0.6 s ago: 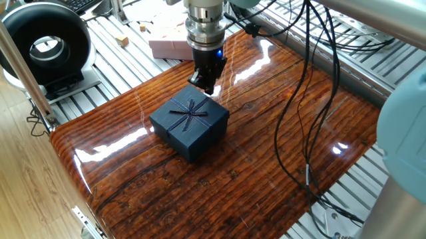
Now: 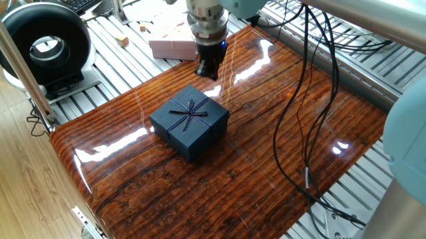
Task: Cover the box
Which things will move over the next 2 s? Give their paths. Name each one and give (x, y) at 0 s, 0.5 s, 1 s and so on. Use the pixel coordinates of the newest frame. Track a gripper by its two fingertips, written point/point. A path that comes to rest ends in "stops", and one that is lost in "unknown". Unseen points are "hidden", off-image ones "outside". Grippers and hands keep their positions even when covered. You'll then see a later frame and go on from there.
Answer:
gripper: (217, 83)/(217, 83) (219, 91)/(219, 91) (218, 99)/(218, 99) (215, 103)/(215, 102) (213, 104)/(214, 104)

